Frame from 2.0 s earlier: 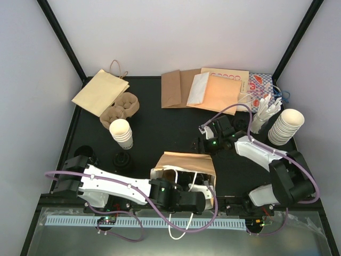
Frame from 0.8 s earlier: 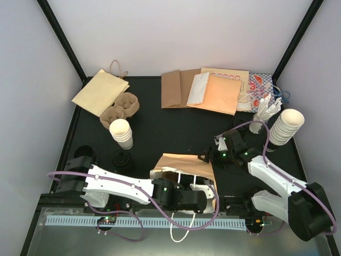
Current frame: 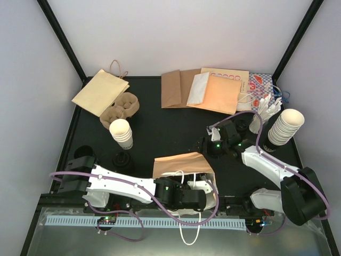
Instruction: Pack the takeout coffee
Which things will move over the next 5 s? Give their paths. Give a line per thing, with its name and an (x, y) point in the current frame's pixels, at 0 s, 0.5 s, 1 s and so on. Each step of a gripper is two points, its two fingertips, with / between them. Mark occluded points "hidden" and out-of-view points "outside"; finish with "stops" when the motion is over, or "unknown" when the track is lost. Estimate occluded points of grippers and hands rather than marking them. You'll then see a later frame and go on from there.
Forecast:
brown paper bag with white handles: (185, 182) (182, 179) (180, 176) (179, 175) (178, 176) (178, 176) (178, 177) (178, 177) (178, 177) (179, 176) (178, 170)
robot's left gripper: (190, 168)/(196, 185) (188, 166)/(194, 182) (187, 163)/(193, 179) (188, 163)/(193, 180) (186, 163)/(192, 180) (185, 164)/(192, 180) (186, 164)/(193, 180) (186, 164)/(193, 181) (186, 164)/(193, 181) (186, 164)/(193, 180) (182, 157)/(190, 172)
robot's right gripper: (191, 148)/(200, 151) (197, 149)/(208, 150) (199, 150)/(210, 149) (202, 146)/(213, 143) (200, 155)/(210, 149) (206, 158)/(215, 152) (214, 156)/(224, 156) (209, 173)/(209, 173) (203, 186)/(203, 186) (198, 188)/(198, 188) (195, 174)/(195, 174)

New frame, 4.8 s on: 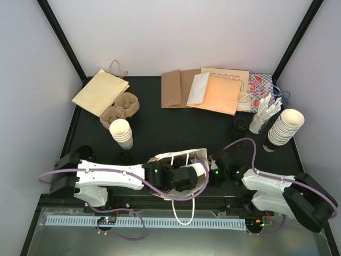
brown paper bag with white handles: (179, 174) (175, 161) (177, 166) (179, 169) stops
robot's left gripper: (184, 161)/(191, 177) (178, 150)/(187, 164) (180, 152)/(188, 166) (182, 155)/(190, 169) (182, 155)/(189, 169) (181, 155)/(187, 168) stops
robot's right gripper: (196, 179)/(196, 179) (190, 164)/(190, 164) (203, 162)/(203, 162) (209, 149)/(209, 149) (206, 137)/(207, 137) (192, 129)/(198, 128) (181, 133)/(186, 133) (178, 138)/(181, 138) (177, 141)/(180, 141) (178, 145)/(180, 146) (182, 147)/(183, 147)

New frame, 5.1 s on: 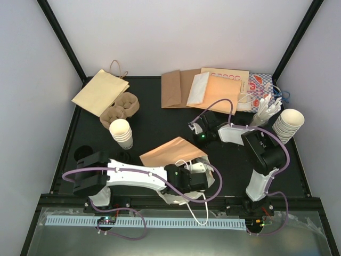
brown paper bag with white handles: (177, 170) (174, 159) (169, 149) (163, 144) (163, 143) (165, 144) (163, 144) (166, 144) (166, 145) (163, 144) (160, 146)
brown pulp cup carrier: hidden hidden (165, 159) (162, 151) (162, 149) (164, 151) (162, 151) (165, 152) (165, 152) (162, 151) (159, 152)
robot's left gripper: (179, 154)/(186, 167) (174, 147)/(183, 160) (168, 138)/(179, 149) (164, 136)/(176, 144) (166, 135)/(178, 143) (167, 138)/(179, 147) (164, 137)/(177, 145) (167, 137)/(179, 146) (166, 138)/(178, 146) (164, 137)/(177, 144) (161, 137)/(174, 146)
robot's right gripper: (182, 147)/(184, 147) (195, 140)/(198, 140) (206, 134)/(210, 134) (211, 137)/(214, 137) (213, 140)/(217, 140) stops

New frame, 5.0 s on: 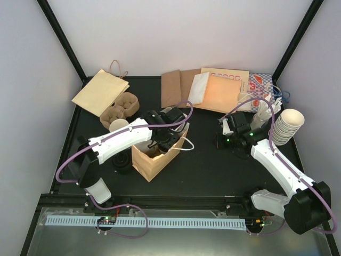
brown paper bag with white handles: (160, 146) (160, 147) (164, 150) (168, 153) (173, 158) (173, 160) (174, 160) (176, 162) (178, 162) (179, 162) (181, 160)
coffee cup with black lid: (165, 146) hidden hidden hidden hidden hidden hidden (188, 162) (188, 162) (188, 161) (189, 158)
brown pulp cup carrier: (159, 153) (159, 153) hidden hidden hidden hidden hidden (177, 171) (177, 170) (178, 170) (179, 167)
robot's left gripper: (160, 137)/(174, 146) (155, 136)/(173, 147) (154, 132)/(172, 144) (158, 136)/(175, 147) (164, 139)/(182, 152) (166, 134)/(183, 149) (167, 132)/(185, 147) (166, 122)/(185, 137) (156, 114)/(177, 128) (141, 134)/(159, 147) (125, 132)/(145, 140)
robot's right gripper: (213, 142)/(217, 142) (213, 142)/(217, 142) (213, 143)/(217, 143) (212, 142)/(217, 142) (204, 132)/(211, 131) (201, 130)/(209, 127) (200, 133)/(207, 129) (198, 140)/(206, 136) (200, 141)/(208, 136) (198, 138)/(206, 134) (202, 131)/(202, 131)

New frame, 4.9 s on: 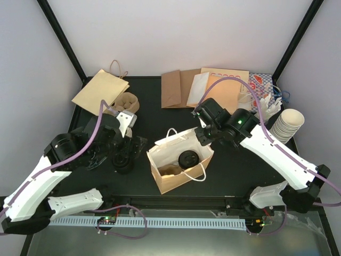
brown paper bag with white handles: (180, 161) (187, 148) (194, 127) (192, 118) stops
coffee cup with black lid: (188, 160) (195, 146) (200, 127) (201, 124) stops
brown pulp cup carrier: (178, 169) (185, 153) (192, 132) hidden hidden hidden hidden hidden hidden hidden hidden
robot's left gripper: (127, 131)/(147, 140) (122, 130)/(143, 137) (123, 128)/(143, 135) (123, 130)/(144, 136) (125, 138)/(145, 143) (110, 135)/(132, 135) (105, 133)/(126, 133) (124, 131)/(141, 134) (134, 133)/(148, 139) (135, 140)/(149, 147) (137, 139)/(150, 146)
robot's right gripper: (201, 133)/(202, 133) (206, 117)/(206, 117) (213, 100)/(215, 99) (217, 95)/(231, 93) (224, 101)/(249, 99) (221, 125)/(243, 124) (215, 139)/(233, 141) (245, 118)/(261, 123) (275, 106)/(291, 114) (274, 103)/(296, 113) (275, 107)/(289, 112)

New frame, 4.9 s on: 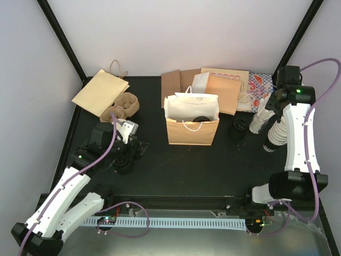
black paper cup with white lettering: (272, 143) (272, 143) (272, 143) (272, 143) (272, 143) (272, 143) (272, 143) (258, 137) (238, 134) (226, 156) (210, 163)
robot's right gripper: (275, 106)/(289, 112) (278, 109)/(289, 113) (278, 112)/(284, 114) (281, 113)/(282, 113) (284, 111)/(285, 111) (295, 101)/(295, 101) (299, 94)/(300, 94) (265, 97)/(265, 97) (240, 121)/(240, 121) (224, 144)/(224, 144) (207, 155)/(207, 155)

